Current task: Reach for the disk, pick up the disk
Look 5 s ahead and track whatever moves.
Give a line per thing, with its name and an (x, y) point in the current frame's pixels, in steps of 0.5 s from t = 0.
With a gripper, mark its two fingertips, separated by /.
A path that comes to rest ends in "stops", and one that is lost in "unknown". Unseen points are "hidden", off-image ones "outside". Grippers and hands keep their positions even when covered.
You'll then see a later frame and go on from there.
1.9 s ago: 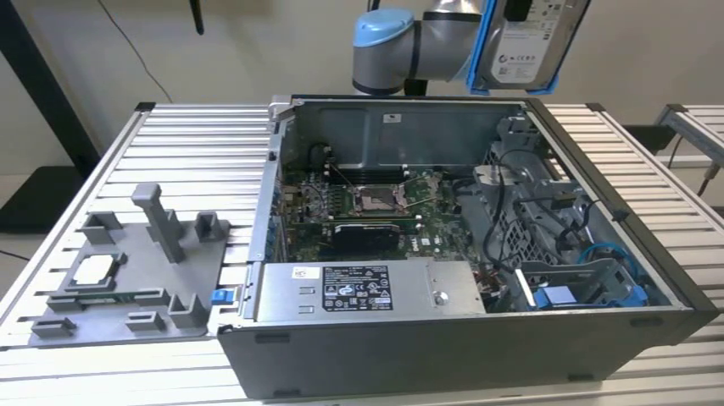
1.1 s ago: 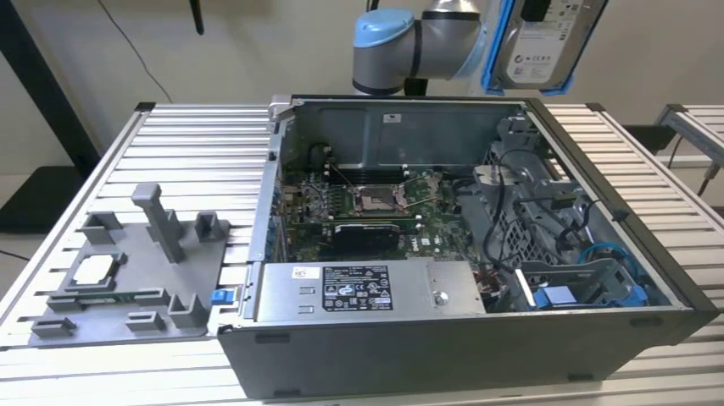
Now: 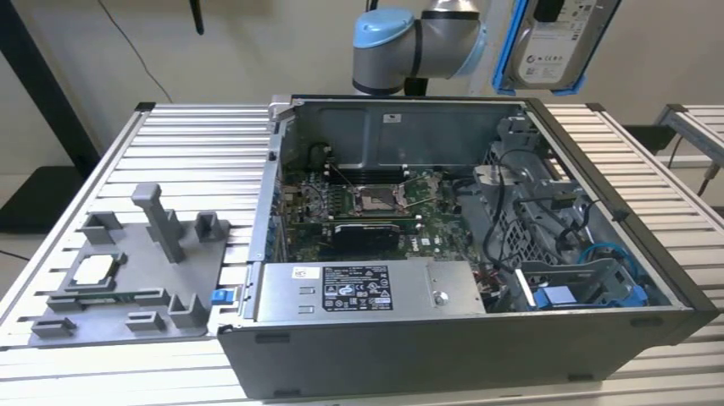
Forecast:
hard disk in blue caddy: (560, 33) (560, 33) (559, 33) (556, 33) (553, 33) (551, 33) (551, 34) (554, 36) (558, 39) (562, 43) (566, 47)

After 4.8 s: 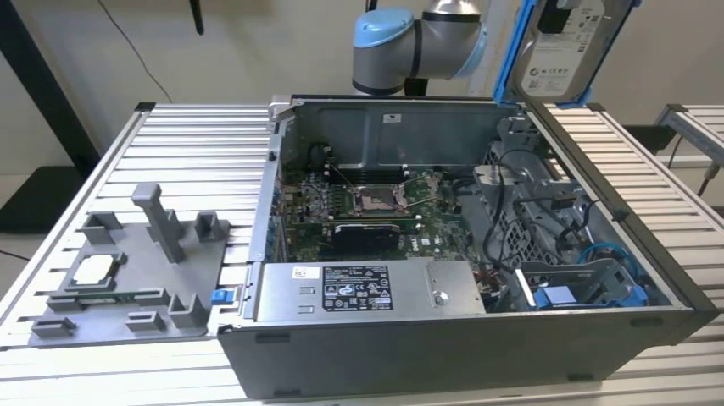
hard disk in blue caddy: (565, 45) (569, 50) (576, 56) (584, 63) (592, 70) (601, 77) (610, 87) (619, 98) (628, 108) (639, 127) (645, 144)
gripper: (547, 25)/(547, 25) (552, 30)/(552, 30) (557, 34)/(557, 34) (564, 41)/(564, 41) (572, 47)/(572, 47) (580, 55)/(580, 55) (589, 62)/(589, 62) (598, 69)/(598, 69) (608, 85)/(608, 85) (620, 103)/(620, 103) (632, 125)/(632, 125)

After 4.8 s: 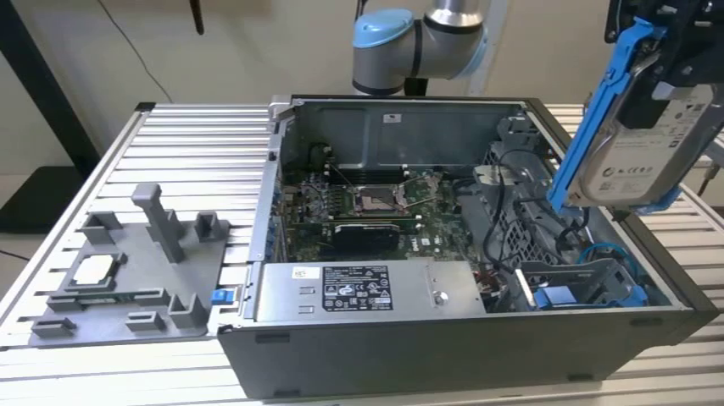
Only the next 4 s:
hard disk in blue caddy: (646, 139) (643, 151) (641, 163) (638, 175) (636, 187) (633, 194) (631, 201) (629, 208) (627, 214)
gripper: (628, 116)/(628, 116) (630, 137)/(630, 137) (626, 150)/(626, 150) (623, 160)/(623, 160) (619, 167)/(619, 167) (616, 176)/(616, 176) (616, 187)/(616, 187) (612, 193)/(612, 193) (611, 197)/(611, 197)

